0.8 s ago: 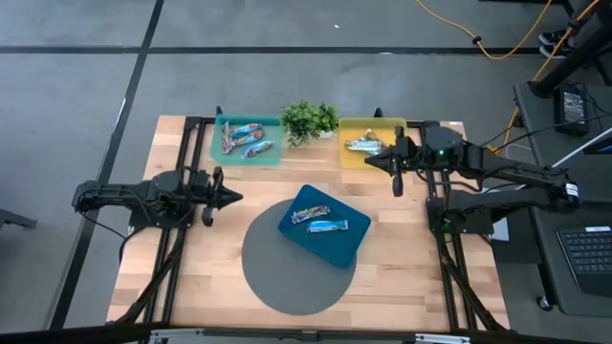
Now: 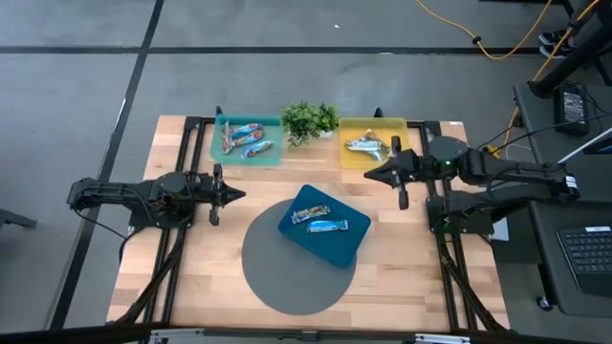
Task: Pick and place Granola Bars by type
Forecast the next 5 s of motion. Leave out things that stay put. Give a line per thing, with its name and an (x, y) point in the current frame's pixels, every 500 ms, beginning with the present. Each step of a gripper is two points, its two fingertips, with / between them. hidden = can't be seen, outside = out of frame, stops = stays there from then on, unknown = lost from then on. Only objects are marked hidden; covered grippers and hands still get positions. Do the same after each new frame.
robot's right gripper: (364, 176)/(364, 176) (396, 182)/(396, 182) (397, 190)/(397, 190) (386, 195)/(386, 195) (384, 205)/(384, 205) stops

